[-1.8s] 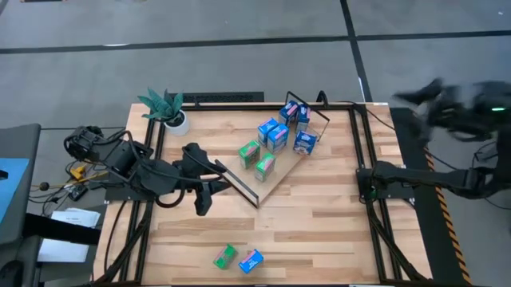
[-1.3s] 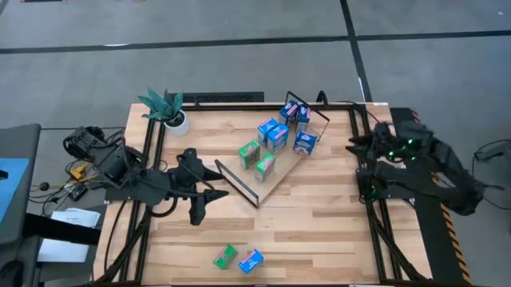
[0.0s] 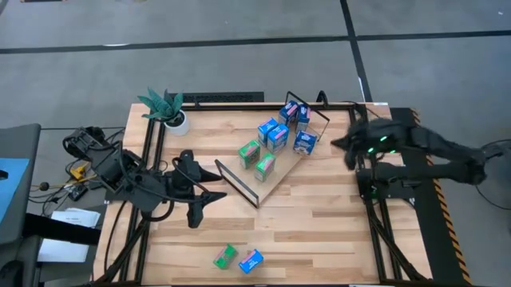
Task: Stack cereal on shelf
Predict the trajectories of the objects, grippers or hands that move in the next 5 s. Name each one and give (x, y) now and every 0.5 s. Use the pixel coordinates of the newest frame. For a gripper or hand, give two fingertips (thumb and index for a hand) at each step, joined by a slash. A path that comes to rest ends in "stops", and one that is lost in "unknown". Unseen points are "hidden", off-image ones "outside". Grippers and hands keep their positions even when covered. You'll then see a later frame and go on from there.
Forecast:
robot's left gripper: (224, 178)/(227, 193) (223, 180)/(226, 195) (221, 180)/(224, 195) (219, 179)/(223, 194) (220, 175)/(224, 189) (243, 154)/(245, 168) (233, 141)/(229, 156) (201, 127)/(197, 142) (202, 121)/(197, 138) (216, 108)/(213, 122) (219, 103)/(217, 116)
robot's right gripper: (330, 143)/(330, 143) (315, 157)/(315, 157) (310, 151)/(311, 151) (314, 142)/(314, 142) (315, 141)/(315, 141) (339, 113)/(339, 113) (351, 100)/(352, 100) (308, 112)/(308, 112) (316, 89)/(316, 89) (318, 83)/(318, 83) (309, 97)/(309, 97)

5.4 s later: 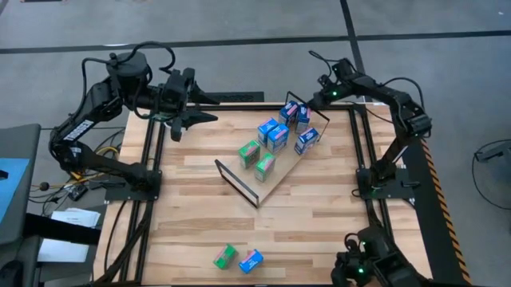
robot's left gripper: (219, 102)/(217, 116) (219, 104)/(217, 117) (218, 104)/(217, 118) (218, 102)/(217, 116) (218, 102)/(217, 115) (218, 101)/(217, 115) (218, 104)/(217, 117) (217, 114)/(213, 127) (209, 121)/(204, 134) (204, 121)/(199, 134) (205, 120)/(200, 133)
robot's right gripper: (305, 103)/(305, 103) (306, 113)/(306, 113) (310, 110)/(310, 110) (306, 114)/(306, 114) (306, 115)/(306, 115) (310, 108)/(310, 108) (312, 101)/(312, 100) (303, 144)/(303, 144) (300, 146)/(301, 146) (299, 145)/(299, 144) (299, 141)/(299, 140)

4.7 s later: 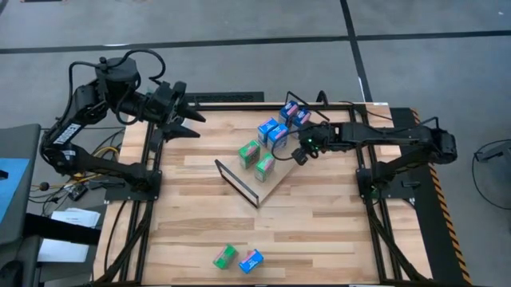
light blue cereal box: (251, 261) (251, 261) (251, 261) (251, 261) (251, 261) (251, 261) (251, 261) (251, 261) (251, 261) (254, 254) (269, 226)
robot's left gripper: (205, 120)/(200, 133) (205, 120)/(200, 133) (205, 118)/(201, 131) (192, 153)/(182, 164) (183, 177)/(172, 189) (191, 192)/(181, 207) (195, 206)/(186, 222) (196, 205)/(188, 221) (198, 200)/(191, 217) (199, 197)/(193, 213) (200, 195)/(194, 211)
robot's right gripper: (300, 143)/(300, 142) (300, 139)/(301, 139) (295, 132)/(296, 132) (288, 184)/(288, 183) (284, 217)/(280, 204) (269, 253)/(260, 231) (262, 274)/(249, 251) (260, 270)/(250, 249) (260, 260)/(254, 248) (261, 257)/(256, 247) (276, 225)/(271, 214)

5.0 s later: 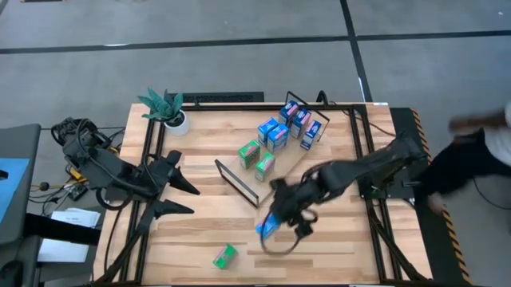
light blue cereal box: (269, 226) (284, 179) (294, 151) (294, 150) (294, 151) stops
human hand: (452, 122)/(450, 128) (465, 67)/(465, 73) outside outside outside outside outside outside outside outside outside
robot's left gripper: (200, 195)/(194, 211) (202, 188)/(197, 205) (203, 166)/(201, 183) (209, 139)/(211, 155) (210, 132)/(213, 146) stops
robot's right gripper: (276, 225)/(271, 214) (296, 166)/(293, 155) (303, 146)/(300, 136) (301, 148)/(298, 139) (301, 149)/(297, 140) (298, 150)/(294, 142) (299, 150)/(295, 140) (299, 150)/(295, 139) (300, 149)/(295, 138) (300, 151)/(295, 139) (299, 148)/(294, 134)

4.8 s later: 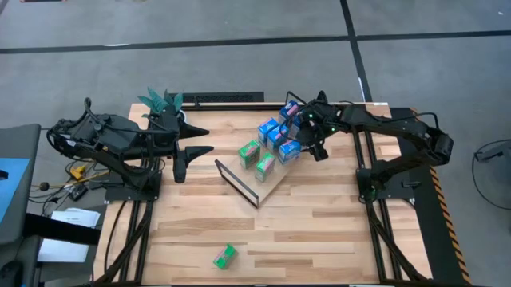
robot's left gripper: (210, 131)/(213, 146) (210, 133)/(213, 148) (211, 142)/(212, 157) (205, 163)/(202, 179) (205, 164)/(202, 178) (203, 165)/(201, 178) stops
robot's right gripper: (300, 151)/(295, 138) (300, 141)/(296, 126) (286, 174)/(279, 159) (267, 220)/(257, 204) (248, 255)/(234, 237) (233, 271)/(217, 253) (233, 261)/(219, 243) stops

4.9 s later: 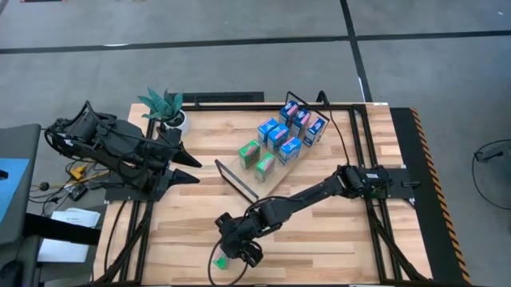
green cereal box: (224, 257) (225, 257) (225, 257) (225, 257) (230, 254) (249, 232) (268, 202) (273, 193) (278, 183) (276, 176) (274, 177)
robot's left gripper: (202, 166)/(200, 180) (202, 166)/(200, 180) (202, 166)/(200, 180) (202, 166)/(200, 180) (202, 166)/(200, 179) (202, 165)/(201, 178) (203, 165)/(201, 178) (204, 161)/(202, 176) (204, 140)/(207, 154) stops
robot's right gripper: (233, 259)/(221, 244) (233, 259)/(221, 244) (233, 259)/(222, 246) (232, 257)/(224, 247) (235, 253)/(229, 247) (250, 235)/(245, 228) (281, 186)/(277, 178) (299, 187)/(295, 179) (288, 181)/(284, 175) (283, 174)/(279, 168) (279, 173)/(275, 167)

